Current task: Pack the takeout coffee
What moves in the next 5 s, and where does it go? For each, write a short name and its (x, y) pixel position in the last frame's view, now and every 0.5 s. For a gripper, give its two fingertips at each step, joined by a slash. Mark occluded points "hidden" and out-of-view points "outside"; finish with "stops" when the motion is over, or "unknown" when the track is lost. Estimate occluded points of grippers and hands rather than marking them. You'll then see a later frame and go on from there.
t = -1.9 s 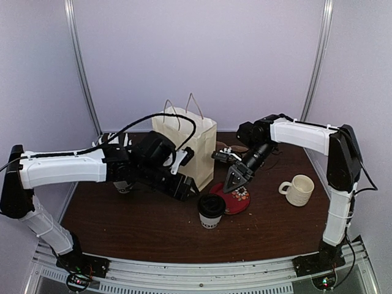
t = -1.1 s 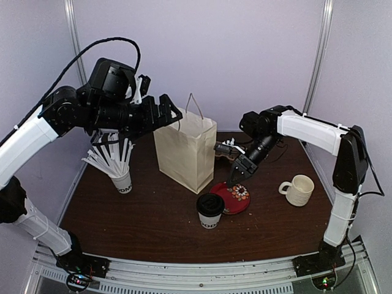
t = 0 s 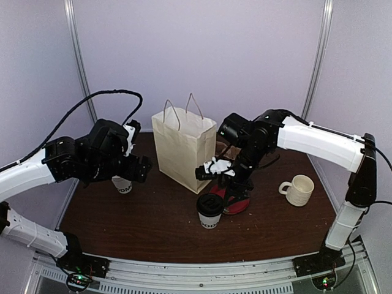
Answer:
white paper coffee cup with black lid: (211, 211) (211, 211) (211, 211) (211, 211) (211, 211) (216, 208) (244, 185) (276, 164) stops
robot's left gripper: (125, 156)/(152, 165) (134, 161)/(159, 170) (136, 162)/(161, 171) (136, 162)/(161, 172) (136, 163)/(161, 173) (136, 163)/(161, 173) (144, 153)/(169, 167) (145, 150)/(169, 165) (145, 150)/(169, 165) (145, 151)/(169, 165) (138, 126)/(161, 137)
robot's right gripper: (225, 206)/(220, 188) (216, 212)/(211, 194) (214, 209)/(207, 186) (214, 214)/(207, 193) (214, 215)/(207, 194) (216, 212)/(210, 193) (252, 174)/(253, 160) (274, 157)/(282, 147) (276, 157)/(285, 148) (274, 160)/(285, 150) (275, 143)/(286, 133)

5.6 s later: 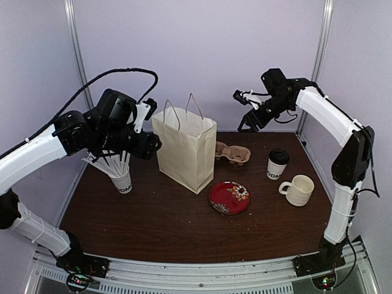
cream paper bag with handles: (184, 149) (184, 149) (184, 149) (185, 155) (188, 166) (196, 183) (198, 189) (207, 195) (210, 190) stops
robot's left gripper: (142, 136)/(160, 145) (138, 142)/(156, 149) (136, 146)/(154, 154) (125, 137)/(144, 145) (90, 109)/(110, 116) (96, 109)/(115, 119) (96, 109)/(116, 119) (120, 118)/(139, 136) (178, 122)/(189, 139) (185, 124)/(193, 140) (186, 132)/(191, 147)
robot's right gripper: (239, 131)/(246, 124) (211, 119)/(218, 113) (200, 121)/(204, 118) (196, 115)/(196, 115) (193, 120)/(193, 120) (198, 137)/(198, 137) (207, 150)/(207, 150) (217, 156)/(214, 153) (226, 149)/(224, 142) (226, 140)/(225, 135) (225, 139)/(224, 135)

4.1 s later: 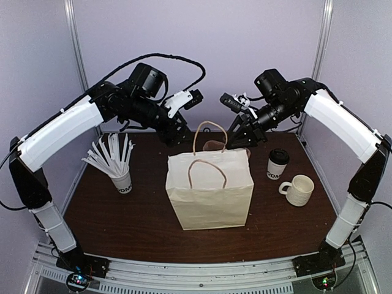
cream paper bag with handles: (210, 189) (209, 189) (209, 188) (207, 187) (191, 184) (174, 186) (176, 187) (175, 187) (173, 187) stops
robot's left gripper: (185, 125)/(195, 141) (178, 123)/(186, 139) (191, 136)/(196, 150) (199, 148)/(199, 148) (180, 146)/(180, 146) (170, 155)/(170, 156) (168, 155)/(168, 155) (167, 156)/(167, 157) stops
robot's right gripper: (227, 147)/(225, 141) (225, 140)/(225, 135) (225, 140)/(224, 136) (226, 138)/(226, 134) (241, 117)/(244, 115) (237, 150)/(241, 148) (229, 148)/(233, 143) (226, 150)/(231, 144) (226, 152)/(230, 147) stops

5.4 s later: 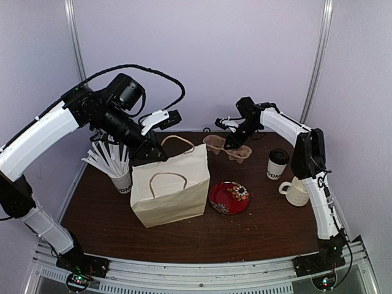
brown pulp cup carrier: (227, 148) (241, 153) (259, 190) (259, 224) (254, 227) (253, 226) (253, 226) (253, 225) (251, 209) (238, 160) (215, 125)
robot's left gripper: (166, 159)/(166, 159) (166, 159)/(167, 159) (169, 157)/(169, 157) (171, 160)/(171, 161) (171, 162)/(171, 162) (170, 164)/(170, 164) (170, 165)/(170, 165) (170, 165)/(170, 165) (167, 159)/(170, 166) (158, 145)/(165, 155) (161, 139)/(162, 140)
robot's right gripper: (226, 148)/(229, 145) (241, 153)/(244, 149) (259, 194)/(261, 188) (260, 227)/(259, 219) (261, 231)/(259, 220) (255, 233)/(255, 222) (250, 231)/(250, 220) (250, 230)/(250, 221) (250, 214)/(250, 206) (240, 154)/(241, 146) (217, 120)/(217, 112)

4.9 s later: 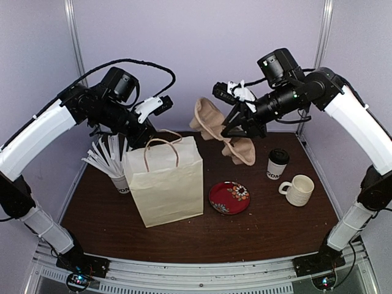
cream paper bag with handles: (165, 182) (169, 183) (171, 186) (169, 187) (172, 192) (173, 195) (172, 191) (176, 200) (175, 199) (176, 197) (182, 194)
brown pulp cup carrier: (222, 132) (194, 108) (172, 128) (175, 148) (171, 154) (169, 156) (166, 167) (171, 170) (173, 177) (179, 183) (181, 185)
robot's left gripper: (158, 138)/(161, 142) (170, 138)/(170, 138) (167, 142)/(167, 143) (167, 144)/(168, 144) (168, 145)/(168, 145) (168, 145)/(168, 145) (166, 146)/(166, 146) (167, 146)/(167, 146) (167, 149)/(167, 149) (163, 146)/(165, 151) (141, 126)/(152, 145)
robot's right gripper: (224, 134)/(225, 126) (198, 109)/(197, 102) (177, 132)/(175, 124) (180, 152)/(176, 143) (174, 157)/(171, 148) (171, 160)/(167, 151) (172, 170)/(166, 160) (172, 174)/(167, 165) (175, 182)/(170, 173) (182, 187)/(178, 179) (181, 186)/(177, 179)

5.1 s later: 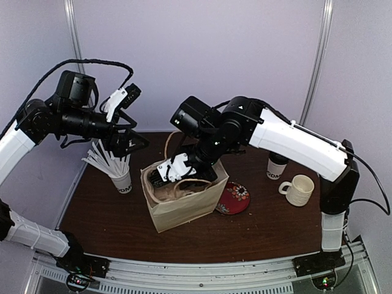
cream paper bag with handles: (183, 194) (188, 195) (193, 197) (193, 198) (191, 198) (192, 201) (196, 208) (201, 215) (199, 216) (195, 216) (195, 216)
brown pulp cup carrier: (181, 185) (188, 193) (193, 199) (192, 199) (191, 199) (191, 201) (196, 208) (201, 216) hidden hidden hidden
robot's left gripper: (136, 126)/(150, 144) (147, 155)/(162, 167) (167, 172)/(174, 180) (177, 183)/(178, 187) (160, 175)/(168, 183) (165, 195)/(171, 203) (176, 204)/(180, 210) (165, 179)/(171, 187) (160, 175)/(167, 183) (158, 173)/(165, 182) (157, 173)/(164, 181)
robot's right gripper: (182, 187)/(178, 179) (189, 195)/(185, 188) (192, 203)/(187, 195) (191, 200)/(186, 193) (190, 198)/(185, 191) (189, 197)/(184, 190) (198, 207)/(192, 200) (204, 216)/(198, 210) (202, 223)/(196, 217) (197, 228)/(192, 223) (197, 229)/(192, 223)

